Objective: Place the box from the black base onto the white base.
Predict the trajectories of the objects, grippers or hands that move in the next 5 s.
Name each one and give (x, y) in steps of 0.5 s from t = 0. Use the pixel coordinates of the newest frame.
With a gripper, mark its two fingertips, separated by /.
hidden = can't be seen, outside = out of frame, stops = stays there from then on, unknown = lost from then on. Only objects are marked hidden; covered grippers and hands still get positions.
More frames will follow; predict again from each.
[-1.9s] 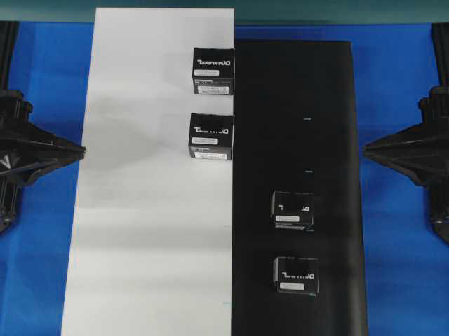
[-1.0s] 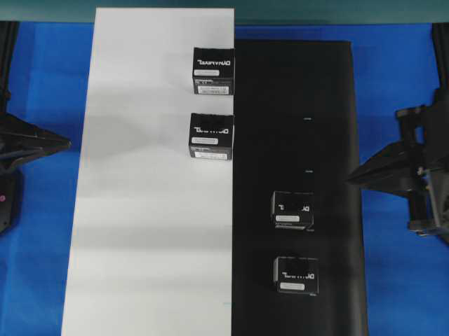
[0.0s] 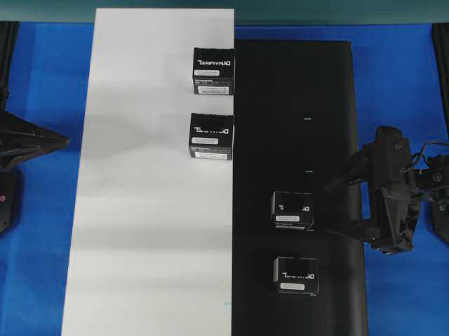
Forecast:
black Dynamixel box: (292, 211) (292, 211) (292, 211) (292, 211) (292, 209) (291, 206) (291, 199) (259, 201) (227, 204) (211, 204) (210, 203)
robot's right gripper: (332, 235)/(328, 185) (324, 236)/(321, 187) (312, 235)/(310, 187) (294, 236)/(294, 188) (288, 235)/(288, 191) (288, 229)/(288, 200) (289, 220)/(288, 192) (255, 224)/(254, 194) (220, 226)/(219, 196) (207, 226)/(207, 196) (207, 226)/(206, 197)

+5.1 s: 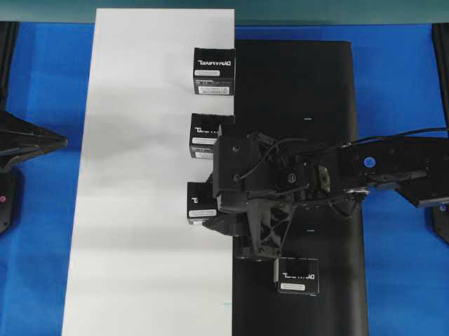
robot's left gripper: (60, 134)/(60, 134) (61, 135)/(61, 135) (60, 135)/(60, 135) (60, 135)/(60, 135) (60, 142)/(60, 142) (60, 143)/(60, 143) (60, 143)/(60, 143) (60, 143)/(60, 143) (60, 143)/(60, 143) (59, 147)/(59, 147) (60, 147)/(60, 147)
robot's right gripper: (207, 227)/(207, 197) (208, 234)/(207, 192) (207, 240)/(206, 185) (229, 233)/(226, 173) (299, 230)/(289, 165) (339, 228)/(327, 164) (342, 230)/(330, 167) (350, 229)/(338, 167) (357, 229)/(344, 167) (356, 225)/(344, 164) (356, 225)/(344, 164)

